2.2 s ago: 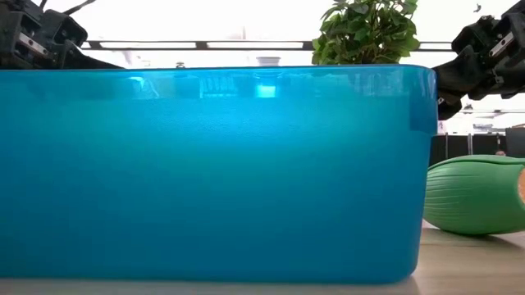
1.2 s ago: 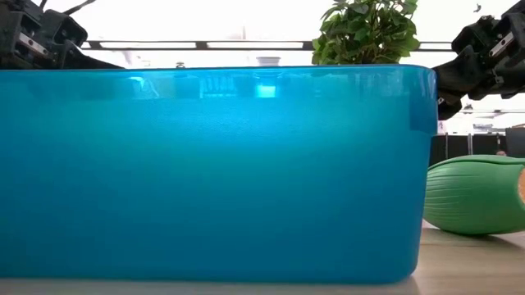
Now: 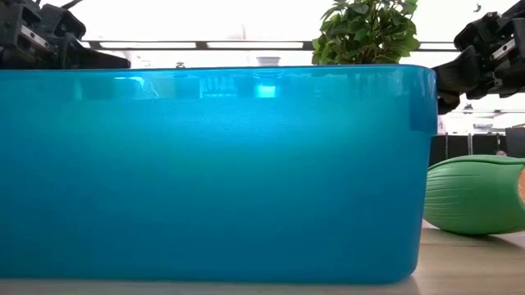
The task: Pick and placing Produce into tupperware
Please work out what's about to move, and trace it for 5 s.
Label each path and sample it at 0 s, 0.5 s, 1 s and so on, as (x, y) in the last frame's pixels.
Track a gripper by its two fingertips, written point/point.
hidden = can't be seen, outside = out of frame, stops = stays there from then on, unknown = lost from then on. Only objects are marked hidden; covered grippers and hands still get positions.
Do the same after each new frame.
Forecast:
robot's left gripper: (123, 68)/(123, 68) (124, 40)/(124, 40) (124, 35)/(124, 35) (130, 47)/(130, 47) stops
robot's right gripper: (410, 80)/(410, 80) (414, 46)/(414, 47) outside/(418, 4) (412, 4)/(387, 29) (400, 78)/(389, 91) (422, 112)/(411, 115) (413, 138)/(403, 135) (406, 149)/(399, 142) (405, 181)/(399, 163) (396, 183)/(395, 167) (397, 198)/(396, 182)

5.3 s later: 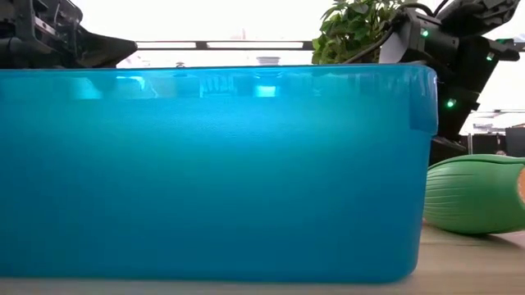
red tomato: hidden hidden hidden hidden hidden (343, 39) hidden (279, 33) hidden hidden hidden
robot's right gripper: (398, 201)/(397, 184) (396, 199)/(395, 186) (396, 198)/(395, 186) (386, 186)/(383, 178) (362, 122)/(349, 132) outside outside (265, 6)/(250, 57) (319, 101)/(295, 124) (321, 119)/(296, 138) (325, 115)/(294, 137)

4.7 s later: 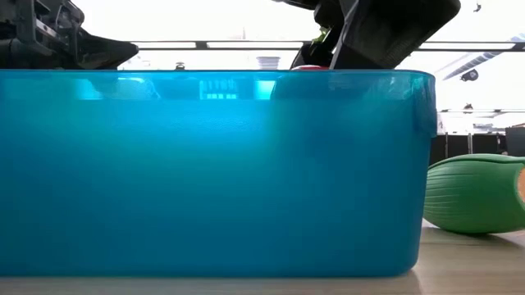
robot's right gripper: (322, 116)/(295, 137) (320, 104)/(289, 130) (277, 66)/(264, 80) (316, 116)/(311, 106) outside/(306, 16) (359, 106)/(356, 115) (344, 153)/(341, 153) (330, 188)/(333, 179) (337, 203)/(338, 193) stops

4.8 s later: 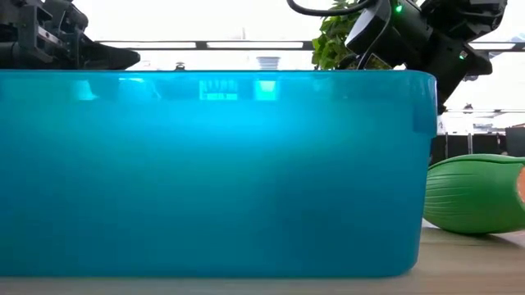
orange toy produce: hidden hidden hidden hidden (272, 38) (257, 43) (242, 47) (227, 94) hidden hidden hidden
robot's right gripper: (338, 202)/(339, 194) (338, 200)/(339, 195) (321, 180)/(322, 177) (271, 91)/(272, 98) (272, 36)/(269, 50) (288, 24)/(283, 43) (252, 43)/(249, 61) (211, 118)/(213, 122) (214, 118)/(214, 122) stops

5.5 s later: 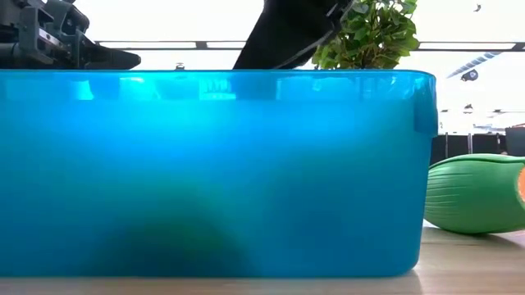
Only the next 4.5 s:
robot's right gripper: (231, 84)/(234, 90) (232, 82)/(236, 80) (237, 107)/(245, 106) (254, 119)/(270, 107) (271, 146)/(289, 134) (285, 168)/(303, 155) (288, 182)/(306, 169) (289, 195)/(305, 184) stops

